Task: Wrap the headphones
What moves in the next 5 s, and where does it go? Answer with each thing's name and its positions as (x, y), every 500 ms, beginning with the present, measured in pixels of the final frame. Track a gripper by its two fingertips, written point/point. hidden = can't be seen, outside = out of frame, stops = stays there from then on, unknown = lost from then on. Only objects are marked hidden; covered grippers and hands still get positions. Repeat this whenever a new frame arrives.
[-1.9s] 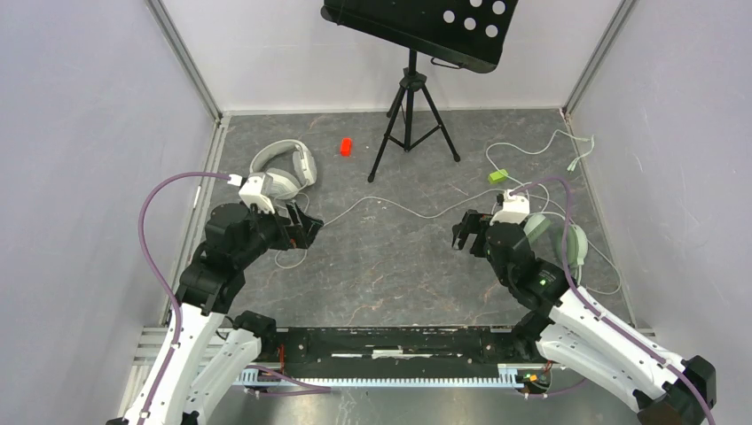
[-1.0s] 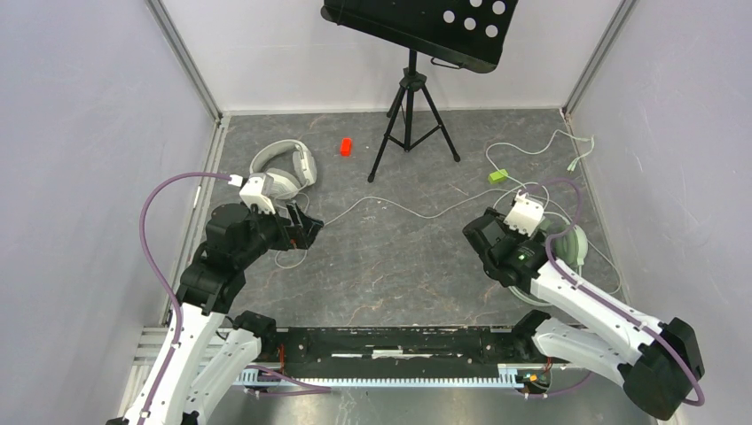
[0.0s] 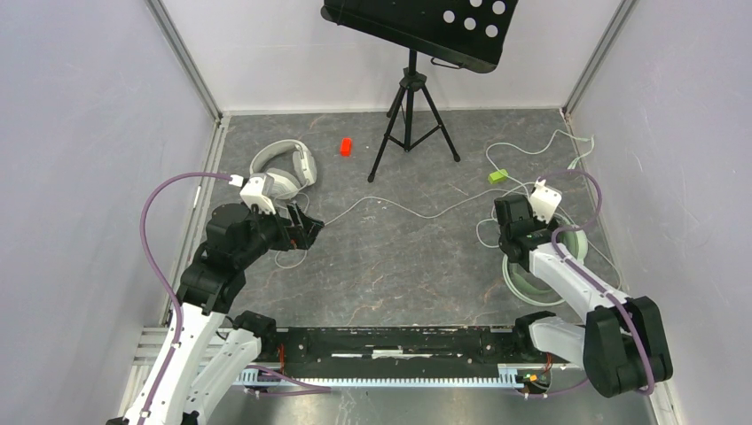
mint green headphones: (544, 259) (546, 255) (509, 244) (483, 238) (477, 241) (471, 243) (465, 246) (460, 248) (454, 251) (448, 253) (442, 256)
robot's left gripper: (293, 221)/(322, 222) (293, 221)/(322, 222) (294, 221)/(323, 223) (297, 224)/(326, 225) (311, 219)/(336, 222) (338, 199)/(362, 209) (342, 220)/(360, 249) (358, 223)/(372, 248) (376, 233)/(383, 250) (382, 239)/(389, 252) (388, 245)/(388, 245)
robot's right gripper: (518, 227)/(541, 240) (527, 223)/(538, 228) (498, 206)/(509, 208) (432, 245)/(441, 238) (411, 269)/(413, 257) (409, 274)/(408, 261) (396, 238)/(403, 229) (387, 221)/(392, 221) (381, 203)/(383, 206) (376, 199)/(378, 203) (387, 204)/(393, 206)

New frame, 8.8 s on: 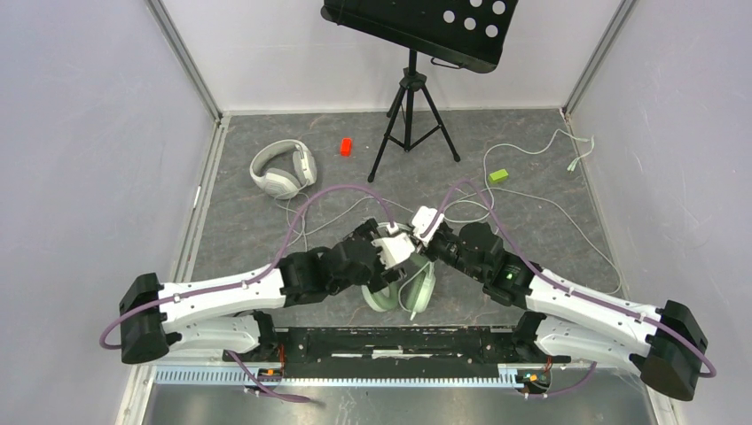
mint green headphones: (397, 275) (396, 272) (396, 270) (395, 268) (395, 265) (394, 263) (393, 260) (393, 258) (392, 255) stops
robot's left gripper: (373, 236)/(390, 266) (381, 227)/(396, 258) (377, 224)/(392, 258) (383, 227)/(393, 257) (381, 233)/(382, 237) (352, 196)/(355, 199) (347, 195)/(351, 197) (355, 201)/(360, 203) (349, 201)/(369, 209) (342, 207)/(373, 225) (350, 218)/(364, 226)
robot's right gripper: (403, 228)/(405, 224) (406, 227)/(408, 223) (406, 233)/(408, 230) (402, 242)/(404, 236) (408, 242)/(424, 216) (419, 228)/(442, 208) (407, 235)/(430, 220) (408, 230)/(428, 218) (417, 226)/(428, 220) (417, 236)/(428, 229) (416, 237)/(427, 230)

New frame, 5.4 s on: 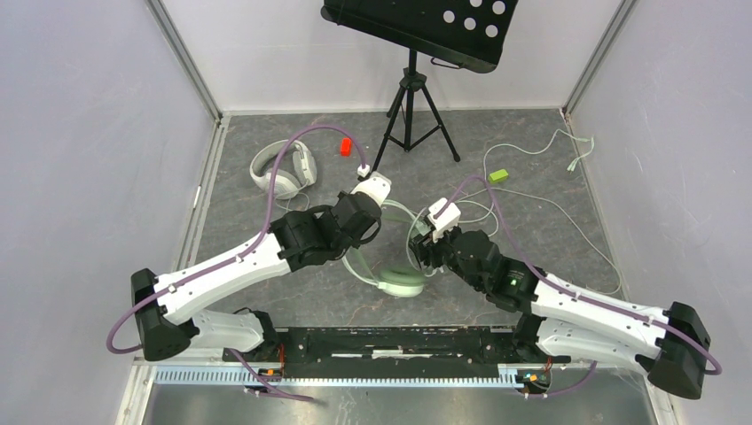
mint green headphones: (390, 249) (386, 240) (381, 231) (377, 222) (372, 214) (368, 205) (363, 196) (363, 194) (364, 196) (364, 201) (367, 202)
robot's left gripper: (352, 219)/(354, 220) (343, 222)/(345, 223) (337, 229)/(338, 230) (340, 233)/(341, 234) (324, 216)/(325, 217) (295, 186)/(297, 187) (312, 170)/(314, 170) (311, 164)/(313, 164) (314, 168)/(316, 168) (317, 174)/(318, 175) (321, 170)/(322, 170)
robot's right gripper: (409, 241)/(428, 226) (408, 227)/(428, 200) (423, 242)/(435, 216) (412, 247)/(421, 219) (421, 222)/(421, 222) (458, 227)/(459, 226) (441, 226)/(464, 201) (406, 256)/(414, 234) (418, 255)/(433, 227) (411, 264)/(417, 244) (414, 256)/(414, 256)

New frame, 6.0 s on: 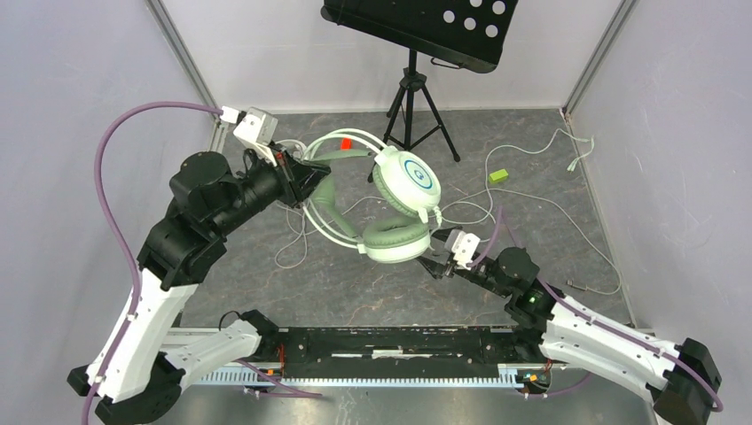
mint green headphones: (376, 198) (377, 221) (375, 226) (381, 246) (379, 285) (374, 295) (369, 281) (361, 260) (358, 245) (360, 227) (362, 216)
robot's left gripper: (328, 166)/(330, 167) (335, 179)/(336, 180) (335, 182)/(336, 183) (349, 197)/(350, 199) (361, 234)/(361, 235) (358, 246)/(359, 248) (352, 243)/(353, 245) (328, 222)/(329, 223) (321, 216)/(323, 217) (316, 202)/(318, 203) (317, 195)/(319, 195)
robot's right gripper: (409, 252)/(419, 231) (408, 244)/(410, 240) (413, 253)/(418, 242) (409, 250)/(409, 250) (400, 232)/(401, 229) (400, 212)/(401, 211) (404, 211)/(405, 210) (395, 226)/(395, 226) (377, 239)/(377, 236) (370, 246)/(371, 243) (368, 241)/(369, 238)

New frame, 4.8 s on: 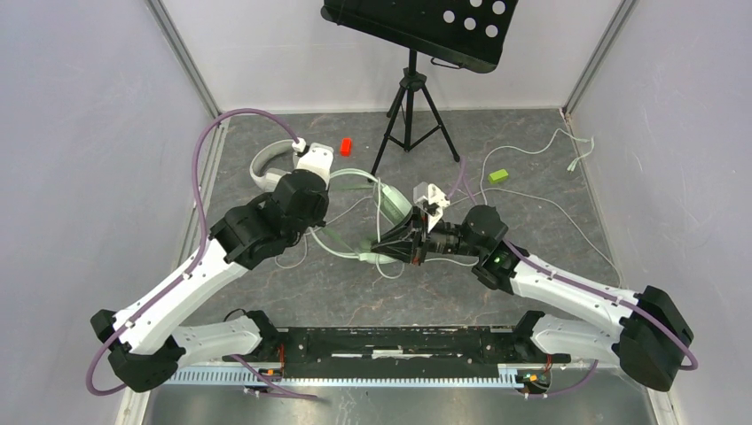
mint green headphones: (362, 218) (362, 213) (361, 209) (362, 202) (361, 199) (368, 189) (371, 191) (373, 193) (378, 197) (385, 209) (389, 218)
robot's left gripper: (316, 197)/(318, 198) (316, 193)/(319, 193) (314, 190)/(317, 190) (314, 187)/(316, 187) (311, 186)/(313, 186) (315, 180)/(317, 180) (316, 180)/(318, 180) (319, 183)/(321, 183) (325, 187)/(327, 187) (340, 200)/(342, 200) (346, 208)/(348, 209)
robot's right gripper: (370, 248)/(371, 245) (365, 238)/(365, 237) (359, 244)/(359, 242) (358, 242)/(359, 238) (355, 243)/(357, 239) (350, 244)/(353, 238) (368, 257)/(371, 250) (378, 255)/(382, 247) (381, 252)/(382, 249) (385, 250)/(385, 250) (391, 247)/(391, 247)

